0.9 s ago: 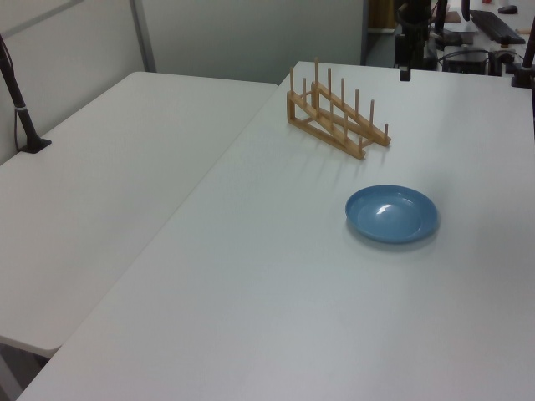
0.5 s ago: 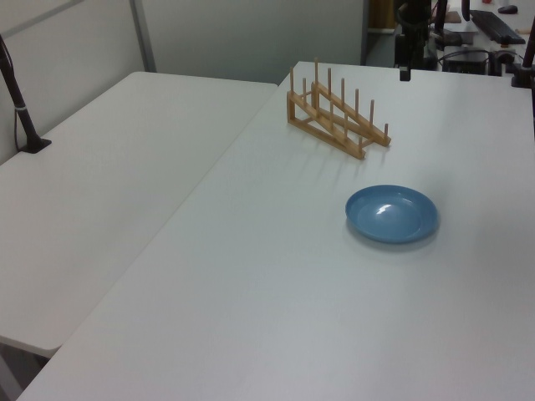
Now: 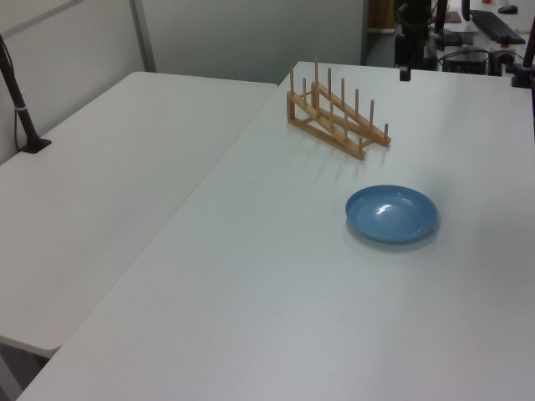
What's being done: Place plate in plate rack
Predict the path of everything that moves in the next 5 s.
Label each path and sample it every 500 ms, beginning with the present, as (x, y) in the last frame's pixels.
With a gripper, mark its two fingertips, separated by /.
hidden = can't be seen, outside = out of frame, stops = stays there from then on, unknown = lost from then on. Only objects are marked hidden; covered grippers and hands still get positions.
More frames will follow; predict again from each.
blue plate: (391, 214) (391, 214) (391, 214) (391, 214) (391, 214) (388, 215) (381, 213) (359, 174) (325, 113) (308, 60) (310, 45)
gripper: (418, 65)/(405, 81) (415, 68)/(407, 84) (404, 102)/(401, 118) (389, 151)/(390, 159) (380, 176)/(383, 185) (377, 191)/(378, 197) (375, 190)/(376, 192) (357, 144)/(357, 145) (333, 83)/(333, 84) (327, 31)/(326, 32) (335, 21)/(335, 22)

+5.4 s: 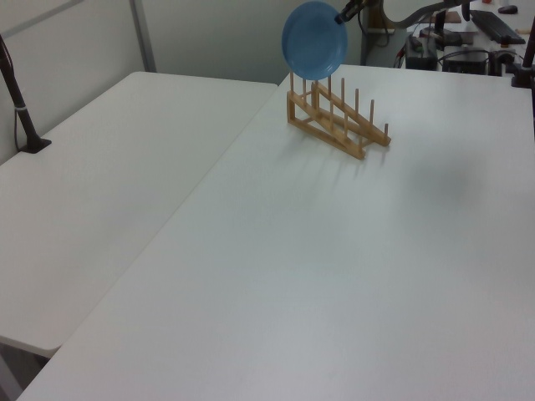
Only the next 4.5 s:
blue plate: (314, 40) (317, 47) (320, 52) (320, 54) (318, 56) (319, 64) (321, 72) stops
gripper: (339, 20)/(338, 21) (339, 25)/(338, 26) (339, 26)/(338, 27) (336, 28)/(336, 29) (334, 28)/(333, 30) (334, 35)/(334, 37) (338, 46)/(337, 48) (343, 38)/(338, 57) (342, 24)/(328, 43) (347, 25)/(329, 32)

